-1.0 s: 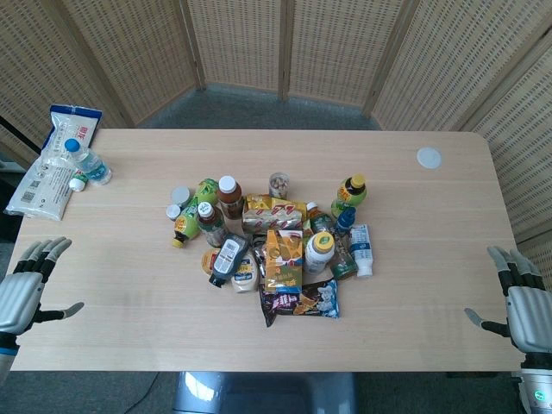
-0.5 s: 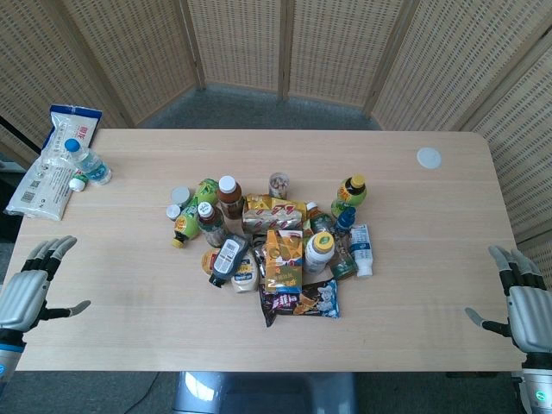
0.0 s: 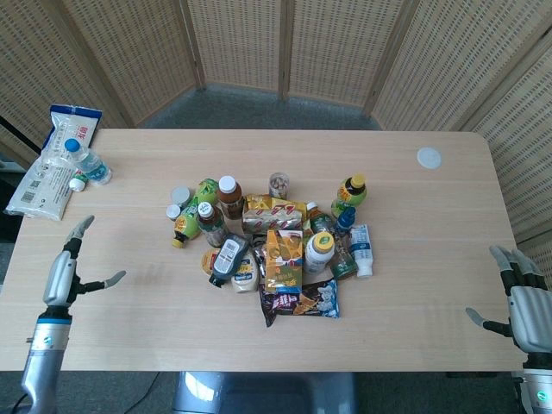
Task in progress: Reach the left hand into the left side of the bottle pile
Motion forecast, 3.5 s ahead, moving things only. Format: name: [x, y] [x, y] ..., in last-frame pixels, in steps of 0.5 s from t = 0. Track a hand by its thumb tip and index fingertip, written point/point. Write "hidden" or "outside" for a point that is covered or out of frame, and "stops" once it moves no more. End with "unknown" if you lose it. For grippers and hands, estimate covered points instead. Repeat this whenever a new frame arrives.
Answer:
white-capped tea bottle with green label: [212, 224] [212, 224] [212, 224] [212, 224] [215, 231] [193, 220] [171, 197] [158, 185]
dark blue bottle with barcode label: [228, 259] [228, 259] [228, 259] [228, 259] [229, 264] [226, 267] [214, 274] [214, 274]
left robot hand: [125, 273]/[93, 216] [179, 248]/[150, 196] [206, 244]/[178, 192] [224, 243]/[199, 191] [228, 240]/[215, 212] [210, 227]/[196, 202] [189, 208]/[176, 180] [179, 195]/[164, 166]

